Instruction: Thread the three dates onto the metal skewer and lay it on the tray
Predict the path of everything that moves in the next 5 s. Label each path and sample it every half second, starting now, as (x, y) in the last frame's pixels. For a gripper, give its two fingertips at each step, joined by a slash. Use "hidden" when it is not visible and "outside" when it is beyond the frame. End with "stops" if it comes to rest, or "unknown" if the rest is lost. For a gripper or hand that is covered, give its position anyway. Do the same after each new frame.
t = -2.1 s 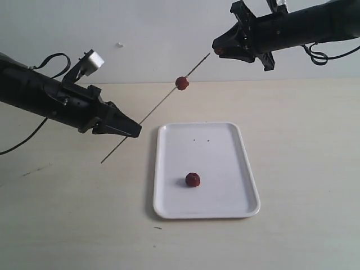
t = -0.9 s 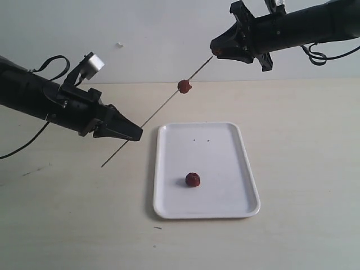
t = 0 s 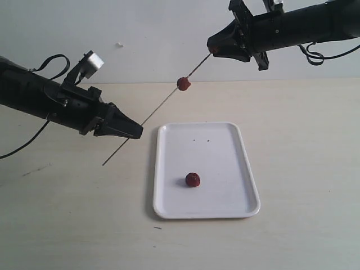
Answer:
thin metal skewer: (157, 109) (159, 107) (166, 100) (177, 89) (177, 79) (175, 75) (168, 71) (153, 66) (128, 70) (107, 67) (102, 66)
dark red date: (183, 84) (185, 80) (192, 72) (201, 59) (201, 50) (196, 49) (187, 47) (173, 43) (153, 45) (132, 42) (127, 39)
dark red date: (214, 48) (213, 49) (211, 48) (210, 45) (207, 44) (202, 42) (194, 39) (179, 34) (160, 36) (139, 33) (134, 30)
robot's left gripper: (143, 135)/(144, 135) (144, 135)/(145, 135) (153, 123)/(154, 123) (171, 106)/(172, 106) (171, 98)/(171, 98) (168, 96)/(169, 96) (163, 95)/(163, 95) (148, 92)/(149, 92) (111, 95)/(111, 95) (93, 94)/(93, 94) (91, 92)/(91, 92)
robot's right gripper: (206, 43)/(213, 54) (205, 44)/(212, 54) (203, 43)/(210, 53) (202, 39)/(208, 49) (201, 39)/(207, 49) (196, 34)/(209, 56) (205, 39)/(219, 59) (216, 64)/(231, 77) (202, 115)/(221, 113) (199, 148)/(219, 143) (189, 178)/(201, 160)

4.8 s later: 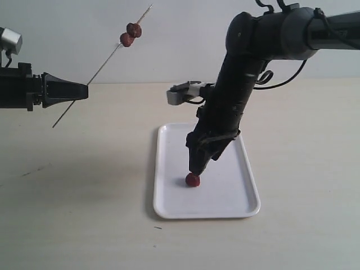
robot's right gripper: (193, 173)/(211, 159) (198, 180)/(197, 156) (178, 167)/(202, 154) (170, 165)/(198, 158) (172, 170)/(201, 166) (174, 175)/(203, 172) (176, 180)/(206, 179) (178, 179)/(202, 179) (182, 185)/(205, 185) (186, 186)/(201, 185) (189, 179)/(203, 178)

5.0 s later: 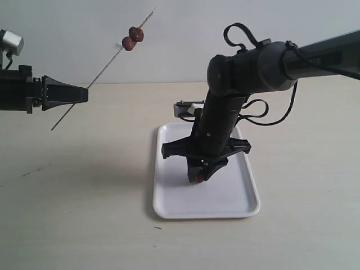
thin metal skewer: (103, 69) (107, 103) (166, 118) (181, 114) (182, 112) (183, 109) (183, 108) (184, 107) (188, 108) (192, 106) (196, 105)
dark red date: (129, 43) (138, 82) (190, 109) (203, 106) (204, 103) (204, 100) (205, 99) (207, 98) (211, 98) (215, 96) (218, 94)
dark red date: (136, 34) (147, 75) (201, 105) (214, 102) (215, 99) (216, 95) (216, 94) (218, 93) (222, 93) (226, 91) (229, 89)
dark red date: (198, 176) (228, 114) (254, 86) (255, 79) (256, 78) (258, 76) (256, 75) (253, 76) (252, 79) (249, 80) (245, 82)
robot's left gripper: (91, 96)/(91, 96) (92, 125)/(92, 125) (133, 136)/(133, 137) (145, 134)/(145, 135) (145, 130)/(146, 131) (147, 129)/(148, 130) (148, 129)/(148, 130) (149, 129)/(149, 130) (153, 129)/(153, 130) (161, 131)/(161, 132) (165, 126)/(165, 127)
robot's right gripper: (189, 179)/(203, 178) (219, 113)/(230, 118) (245, 81)/(252, 90) (246, 73)/(253, 83) (253, 72)/(259, 81) (253, 70)/(259, 80) (246, 68)/(252, 78) (243, 68)/(249, 79) (243, 72)/(249, 83) (236, 75)/(242, 85) (229, 76)/(236, 87)

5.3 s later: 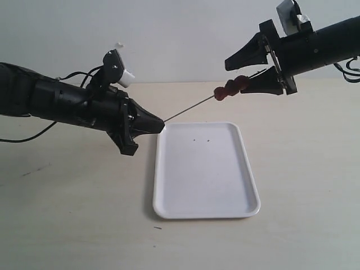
thin metal skewer: (199, 103) (186, 103) (192, 131) (194, 149) (191, 156) (201, 170) (209, 182) stops
dark red date: (220, 93) (207, 86) (212, 108) (211, 127) (206, 136) (216, 146) (223, 153) stops
dark red date: (231, 88) (216, 79) (219, 101) (216, 120) (212, 130) (220, 140) (228, 146) stops
dark red date: (242, 83) (223, 73) (223, 96) (219, 116) (214, 126) (224, 136) (231, 141) stops
robot's left gripper: (165, 126)/(165, 127) (164, 124)/(165, 125) (204, 159)/(205, 159) (186, 164)/(187, 164) (180, 173)/(190, 171) (180, 177)/(206, 172) (130, 89)/(131, 89) outside outside outside outside
robot's right gripper: (223, 67)/(238, 89) (247, 42)/(261, 61) outside outside outside outside outside (275, 12)/(276, 12) (302, 85)/(303, 85) (299, 91)/(299, 91) outside

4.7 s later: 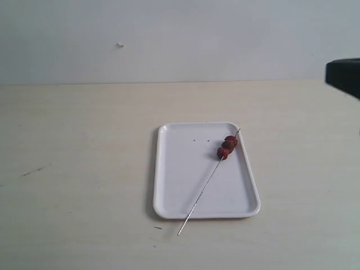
robot's right gripper: (328, 71)/(328, 71) outside outside outside stops

